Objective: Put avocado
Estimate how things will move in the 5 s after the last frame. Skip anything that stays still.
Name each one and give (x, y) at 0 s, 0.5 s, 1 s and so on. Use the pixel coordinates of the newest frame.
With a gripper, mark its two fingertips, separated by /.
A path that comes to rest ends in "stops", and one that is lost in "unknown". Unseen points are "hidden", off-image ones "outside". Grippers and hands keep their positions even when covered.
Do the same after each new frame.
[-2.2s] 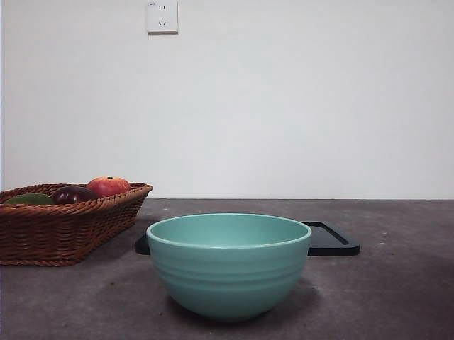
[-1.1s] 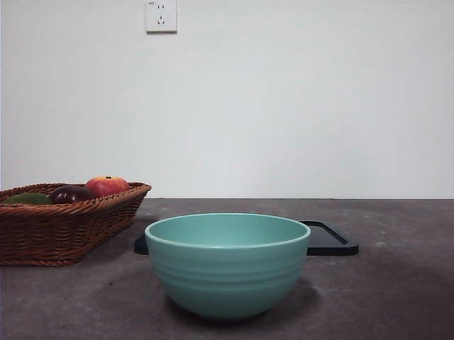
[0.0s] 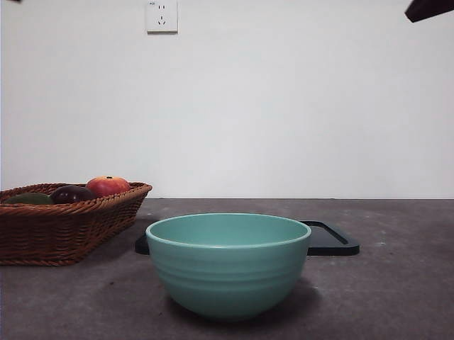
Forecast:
green avocado: (30, 208) (30, 208) (30, 208) (30, 208) (30, 208) (28, 207) (36, 177) (108, 108) (202, 128) (235, 218) (232, 256)
left gripper: (29, 0)/(20, 1) (28, 21)/(20, 31) outside (45, 104)/(0, 121) (61, 191)/(0, 203) (61, 219)/(3, 224) (59, 185)/(17, 186) (135, 107)/(82, 116) (233, 130)/(172, 135) (263, 228)/(203, 223) (261, 268)/(195, 260)
right gripper: (406, 13)/(411, 21) (401, 5)/(419, 25) (394, 0)/(434, 42) (392, 0)/(432, 41) stops

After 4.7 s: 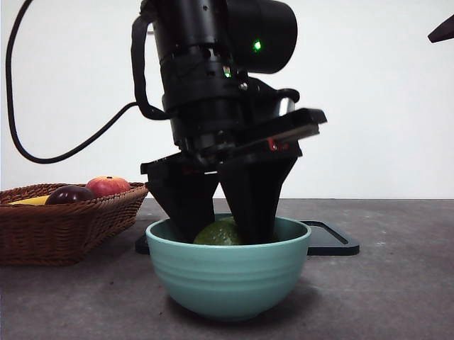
green avocado: (235, 253) (229, 258) (229, 259) (229, 259) (229, 259) (229, 259) (229, 259) (227, 252) (224, 223) (239, 205) (236, 210)
teal bowl: (228, 266) (226, 266) (228, 266) (228, 266) (228, 266) (228, 266) (228, 266) (228, 259) (223, 231) (239, 210) (238, 215)
left gripper: (258, 268)/(201, 260) (264, 268)/(189, 260) (278, 54)/(193, 106) outside outside outside outside outside outside outside outside
right gripper: (389, 0)/(429, 40) (389, 0)/(429, 40) (389, 0)/(429, 40) (390, 0)/(431, 42) (372, 0)/(418, 54) (288, 74)/(357, 128) (275, 216)/(349, 225) (279, 252)/(320, 250) (279, 219)/(284, 217) (277, 203)/(283, 204) (262, 208)/(293, 212)

